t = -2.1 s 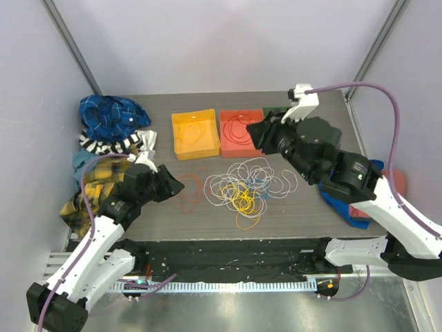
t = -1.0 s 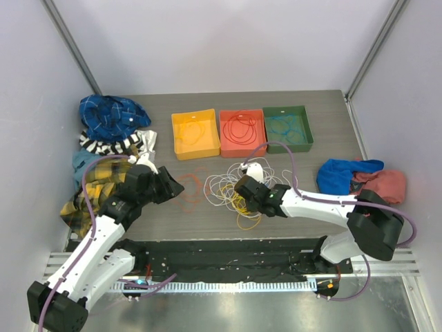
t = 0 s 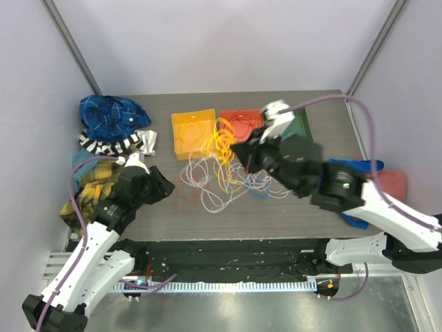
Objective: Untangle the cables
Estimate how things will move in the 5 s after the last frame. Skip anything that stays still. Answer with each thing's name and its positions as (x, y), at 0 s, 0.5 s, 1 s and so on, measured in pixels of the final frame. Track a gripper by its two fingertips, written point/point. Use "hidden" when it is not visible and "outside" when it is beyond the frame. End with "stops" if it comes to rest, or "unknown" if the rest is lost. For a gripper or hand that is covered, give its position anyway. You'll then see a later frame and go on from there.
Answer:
bright yellow cable: (222, 144) (223, 205) (225, 211) (225, 211) (225, 211) (225, 205) (222, 165) (223, 148) (206, 137) (214, 101) (204, 97)
thin amber-yellow cable: (224, 163) (220, 212) (217, 215) (217, 215) (217, 215) (218, 211) (219, 183) (227, 192) stops
white cable: (210, 180) (216, 208) (221, 216) (221, 216) (221, 216) (221, 215) (221, 205) (224, 203) stops
robot's left gripper: (163, 189)/(173, 185) (157, 189)/(168, 184) (163, 189)/(173, 184) (164, 191)/(174, 187) (164, 191)/(174, 187) (164, 191)/(174, 186) (165, 191)/(174, 186) (163, 188)/(174, 183) (161, 188)/(172, 183) (161, 188)/(174, 182) (163, 180)/(176, 175)
robot's right gripper: (232, 146)/(232, 145) (227, 195)/(237, 190) (233, 204)/(243, 199) (231, 208)/(239, 204) (231, 205)/(238, 201) (236, 197)/(236, 197) (238, 122)/(238, 122) (234, 101)/(234, 101) (215, 87)/(215, 87) (218, 49)/(218, 49) (210, 36)/(211, 36)

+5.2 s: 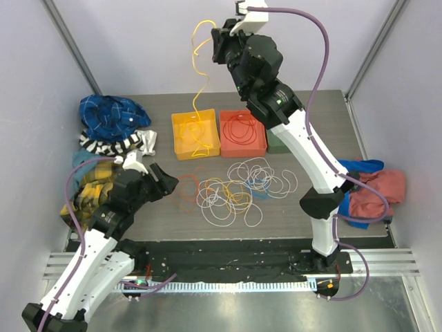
bright yellow cable: (200, 95) (201, 105) (201, 124) (201, 131) stops
thin amber-yellow cable: (228, 193) (228, 193) (228, 193) (228, 193) (228, 193) (228, 193) (228, 193) (228, 193) (228, 191) (235, 177) (239, 148)
robot's right gripper: (214, 31)/(214, 31) (205, 51)/(205, 51) (199, 116)/(211, 114) (207, 108)/(227, 106) (238, 178)/(246, 176) (228, 182)/(239, 180) (224, 184)/(236, 182) (224, 183)/(235, 182) (227, 180)/(227, 180) (230, 169)/(230, 169) (231, 91)/(231, 91)

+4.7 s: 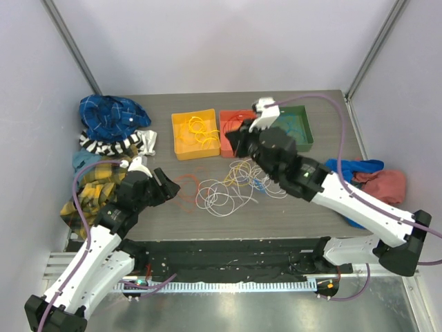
thin amber-yellow cable: (240, 169) (238, 129) (240, 125) (242, 156) (243, 157) (236, 144) (221, 120) (206, 111) (198, 117) (195, 131) (195, 135)
robot's left gripper: (166, 191)/(178, 186) (165, 191)/(177, 185) (165, 191)/(178, 185) (186, 181)/(200, 176) (213, 200)/(233, 205) (214, 193)/(232, 197) (176, 206)/(177, 206) (164, 210)/(169, 208) (175, 216)/(181, 214) stops
robot's right gripper: (229, 133)/(229, 133) (225, 80)/(225, 80) (230, 71)/(230, 71) (220, 133)/(220, 133) (229, 129)/(229, 129) (231, 105)/(231, 105) (203, 71)/(203, 71) (190, 67)/(190, 67) (187, 57)/(187, 57) (183, 106)/(183, 106) (188, 127)/(206, 123)

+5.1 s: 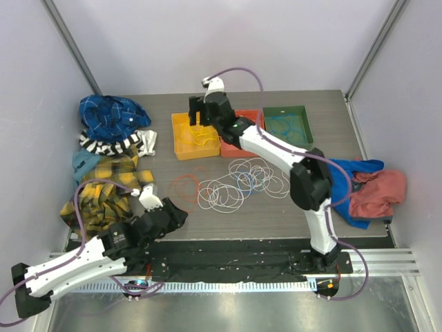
robot's left gripper: (177, 216)/(186, 213) (172, 190)/(194, 184) (190, 157)/(214, 151) (172, 178)/(196, 171) (171, 190)/(195, 182) (173, 191)/(196, 184) (173, 192)/(196, 185) (173, 192)/(196, 185) (168, 195)/(191, 187) (164, 197)/(186, 188) (165, 195)/(188, 186)
robot's right gripper: (189, 115)/(209, 111) (216, 113)/(233, 111) (238, 120)/(252, 121) (227, 130)/(239, 130) (227, 132)/(238, 133) (229, 132)/(240, 132) (235, 135)/(238, 135) (234, 124)/(234, 124) (195, 114)/(195, 114) (188, 133)/(203, 130) (211, 109)/(229, 108)

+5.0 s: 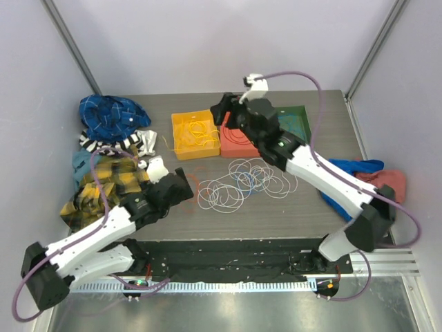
orange-red cable: (189, 190) (189, 190) (189, 190) (186, 170) (176, 148) (175, 155) (175, 195) (176, 206) (176, 207) (176, 207) (190, 182)
robot's left gripper: (165, 195)/(188, 186) (178, 179)/(200, 172) (194, 180)/(195, 180) (184, 142)/(185, 142) (174, 108)/(175, 108) (164, 133)/(164, 133) (177, 188)/(177, 188) (170, 195)/(190, 189) (167, 205)/(190, 196) (180, 202)/(182, 202) (189, 159)/(190, 159)
robot's right gripper: (212, 109)/(230, 108) (231, 149)/(247, 148) (240, 153)/(256, 152) (237, 173)/(250, 172) (232, 174)/(245, 172) (229, 174)/(241, 171) (240, 178)/(253, 176) (242, 181)/(254, 178) (241, 183)/(253, 180) (243, 182)/(256, 179) (250, 175)/(263, 172)

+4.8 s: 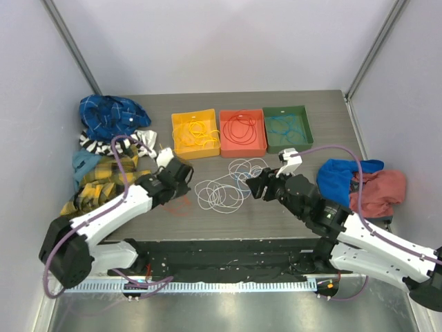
orange-red cable: (178, 201) (218, 139) (243, 120) (242, 126) stops
robot's left gripper: (182, 187)/(183, 187) (219, 108)/(219, 108) (246, 107)/(247, 107) (230, 116)/(252, 113) (202, 134)/(227, 130) (162, 184)/(187, 176) (154, 196)/(177, 187) (155, 199)/(178, 190) (159, 201)/(182, 192) (161, 201)/(184, 192) (163, 201)/(186, 192)
robot's right gripper: (247, 180)/(260, 177) (265, 166)/(278, 164) (279, 163)/(293, 161) (273, 163)/(288, 161) (263, 159)/(279, 158) (239, 166)/(252, 165) (230, 173)/(242, 171) (242, 169)/(254, 169) (249, 173)/(258, 174) (257, 174)/(260, 174) (259, 178)/(264, 178)

